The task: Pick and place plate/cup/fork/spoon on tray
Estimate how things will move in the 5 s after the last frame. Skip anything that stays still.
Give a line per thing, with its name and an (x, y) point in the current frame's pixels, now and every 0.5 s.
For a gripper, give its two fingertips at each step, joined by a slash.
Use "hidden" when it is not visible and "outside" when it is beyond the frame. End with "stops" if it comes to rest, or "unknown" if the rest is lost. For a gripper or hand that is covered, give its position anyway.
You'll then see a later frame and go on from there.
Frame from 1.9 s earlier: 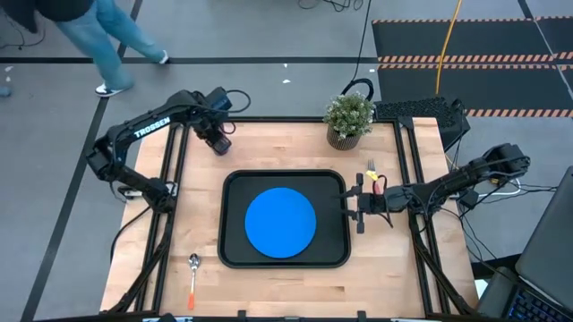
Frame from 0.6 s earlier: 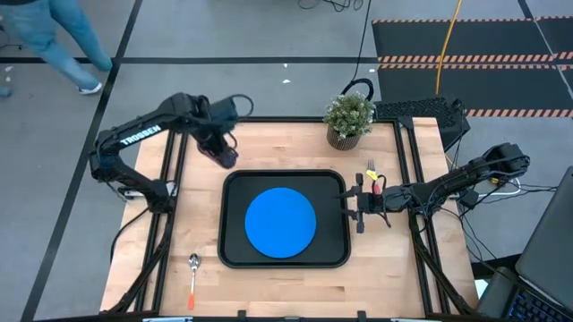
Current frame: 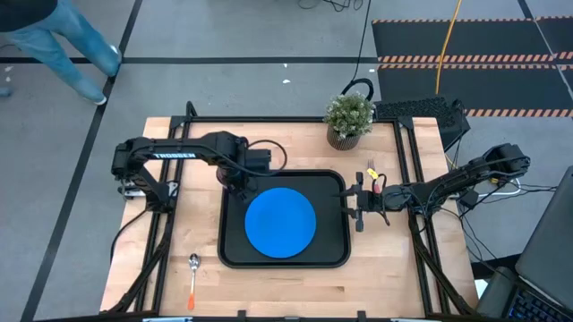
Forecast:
robot's left gripper: (237, 182)/(237, 183) (242, 184)/(242, 184) (239, 184)/(239, 185) (241, 185)/(241, 186) (240, 184)/(242, 188) (239, 182)/(240, 186) (244, 174)/(246, 178) (237, 195)/(240, 199) (231, 217)/(234, 220) (211, 270)/(215, 272) (201, 281)/(206, 282)
robot's right gripper: (331, 206)/(332, 196) (331, 206)/(332, 196) (332, 206)/(332, 196) (332, 206)/(332, 197) (332, 207)/(332, 197) (332, 207)/(332, 197) (332, 206)/(332, 197) (332, 207)/(332, 197) (333, 206)/(334, 197) (340, 224)/(340, 215) (343, 230)/(341, 221)

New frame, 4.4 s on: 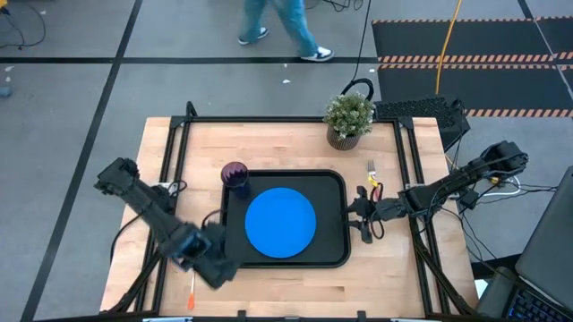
robot's left gripper: (212, 260)/(217, 262) (198, 279)/(203, 280) (190, 278)/(194, 279) (210, 285)/(213, 287) (225, 279)/(228, 281) (235, 282)/(237, 284) (196, 283)/(200, 283) (191, 288)/(196, 288) (190, 285)/(194, 285) (192, 285)/(196, 285) (194, 284)/(195, 284)
robot's right gripper: (339, 222)/(338, 213) (343, 230)/(341, 220) (345, 231)/(343, 222) (347, 236)/(345, 227) stops

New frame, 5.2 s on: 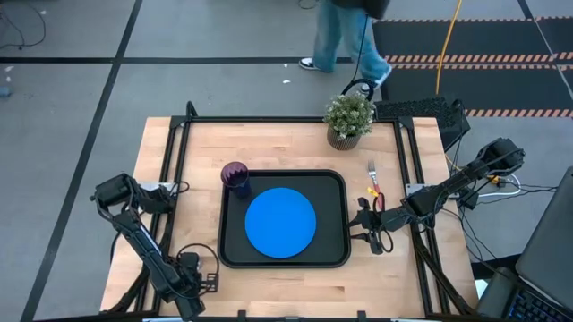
spoon with orange handle: hidden hidden hidden hidden hidden (202, 272) (227, 260) (256, 243) (279, 232) (299, 223) (319, 214)
robot's left gripper: (194, 283)/(194, 283) (198, 277)/(198, 277) (189, 273)/(202, 274) (191, 270)/(204, 271) (197, 272)/(198, 272) (202, 273)/(202, 273) (228, 258)/(228, 258) (258, 237)/(258, 237) (293, 224)/(293, 224) (315, 212)/(315, 212) (319, 209)/(319, 209)
robot's right gripper: (346, 237)/(344, 227) (346, 237)/(344, 227) (346, 237)/(345, 227) (347, 236)/(345, 227) (346, 236)/(345, 227) (346, 236)/(345, 227) (347, 236)/(345, 227) (344, 229)/(343, 219) (344, 224)/(343, 214) (355, 230)/(352, 221) (355, 230)/(353, 221)

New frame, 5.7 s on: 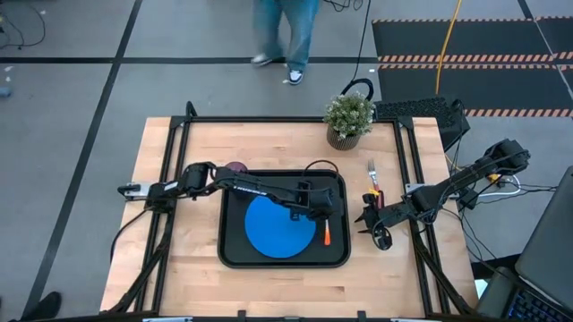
robot's left gripper: (326, 215)/(327, 215) (325, 216)/(327, 216) (325, 215)/(328, 215) (334, 200)/(337, 201) (353, 188)/(355, 192) (367, 164)/(368, 169) (368, 163)/(369, 167) (366, 152)/(367, 157) (362, 144)/(364, 148) (350, 175)/(351, 180) (310, 178)/(312, 182)
robot's right gripper: (357, 231)/(354, 223) (357, 231)/(354, 222) (357, 232)/(355, 223) (358, 232)/(355, 223) (355, 228)/(353, 219) (345, 219)/(345, 209) (340, 200)/(342, 190) (340, 188)/(343, 179) (347, 181)/(351, 172) (346, 197)/(348, 187) (347, 191)/(349, 182)

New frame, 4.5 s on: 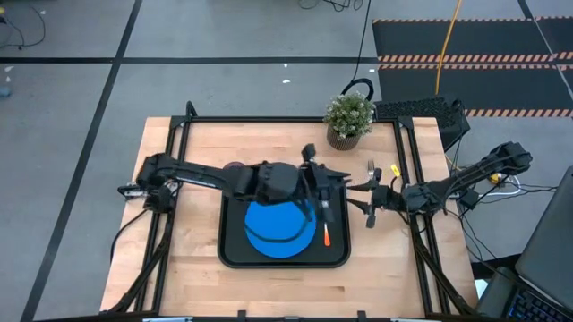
robot's left gripper: (350, 175)/(351, 180) (310, 178)/(312, 182) (278, 170)/(279, 174) (266, 166)/(267, 170) (253, 168)/(254, 172) (254, 173)/(254, 177) (252, 160)/(253, 165) (243, 141)/(245, 146) (245, 146)/(247, 150) (239, 142)/(241, 146) (239, 142)/(241, 146)
robot's right gripper: (346, 197)/(348, 187) (347, 191)/(349, 182) (346, 180)/(350, 171) (345, 163)/(351, 155) (351, 166)/(356, 160) (365, 173)/(371, 168) (364, 176)/(372, 172) (369, 177)/(379, 172) (370, 181)/(380, 176) (367, 182)/(377, 177) (371, 185)/(382, 181)

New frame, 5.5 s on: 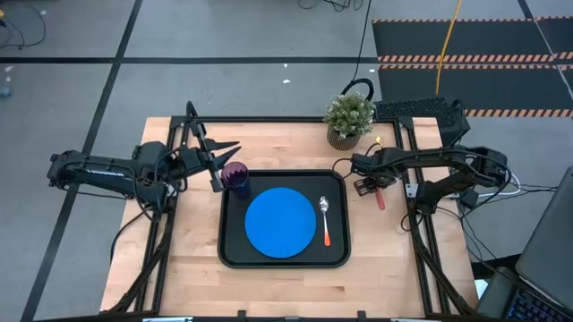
fork with pink handle: (376, 185) (376, 185) (377, 185) (377, 185) (377, 185) (372, 184) (358, 181) (360, 184) (354, 191) (345, 206) (339, 220)
robot's right gripper: (373, 186)/(380, 183) (372, 185)/(377, 182) (374, 184)/(375, 183) (374, 184)/(375, 183) (373, 184)/(374, 183) (371, 183)/(372, 182) (355, 177)/(356, 177) (358, 183)/(359, 183) (352, 184)/(353, 184) (339, 201)/(340, 201) (337, 214)/(337, 214)

